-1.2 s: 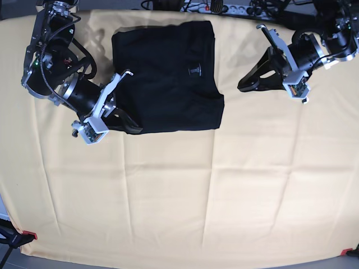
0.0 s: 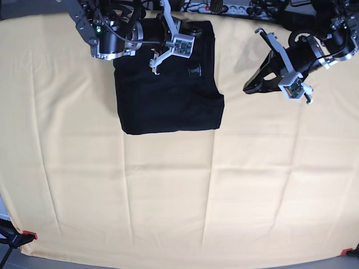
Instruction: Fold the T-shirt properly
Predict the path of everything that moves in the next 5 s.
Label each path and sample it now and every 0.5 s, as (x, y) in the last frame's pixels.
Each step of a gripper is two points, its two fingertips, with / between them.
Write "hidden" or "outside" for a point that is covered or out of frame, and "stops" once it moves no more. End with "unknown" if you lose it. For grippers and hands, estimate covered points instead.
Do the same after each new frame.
black folded T-shirt: (167, 80) (164, 93) (158, 109) (157, 109) (158, 105) (158, 105) (159, 101) (159, 99) (160, 100) (163, 100) (168, 95)
robot's left gripper: (244, 92)/(244, 91) (244, 92)/(244, 92) (244, 92)/(244, 92) (242, 89)/(241, 88) (218, 65)/(217, 64) (205, 72)/(205, 72) (196, 58)/(195, 57) (200, 73)/(200, 72) (206, 96)/(206, 95) (211, 114)/(211, 113) (202, 148)/(202, 147)
robot's right gripper: (204, 32)/(204, 33) (202, 35)/(202, 35) (186, 92)/(186, 93) (193, 109)/(192, 109) (142, 159)/(141, 160) (124, 166)/(124, 166) (127, 153)/(126, 153) (128, 130)/(128, 130) (122, 122)/(121, 123) (124, 97)/(124, 97) (133, 65)/(132, 66)

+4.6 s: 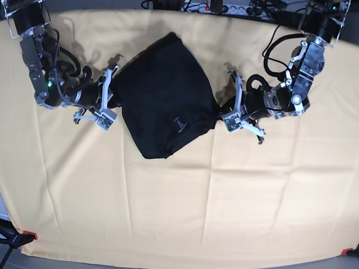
black folded T-shirt: (165, 98) (169, 94) (167, 89) (167, 83) stops
robot's left gripper: (212, 119)/(212, 119) (196, 156)/(196, 156) (197, 167)/(197, 167) (209, 162)/(209, 161) (216, 124)/(216, 123) (244, 85)/(243, 85) (256, 16)/(256, 16) outside outside outside (217, 5)/(216, 5)
robot's right gripper: (127, 88)/(127, 89) (133, 63)/(132, 63) (127, 49)/(126, 49) (106, 73)/(105, 74) (85, 107)/(84, 108) (85, 83)/(84, 83) (73, 26)/(73, 26) outside outside outside (129, 2)/(129, 2)

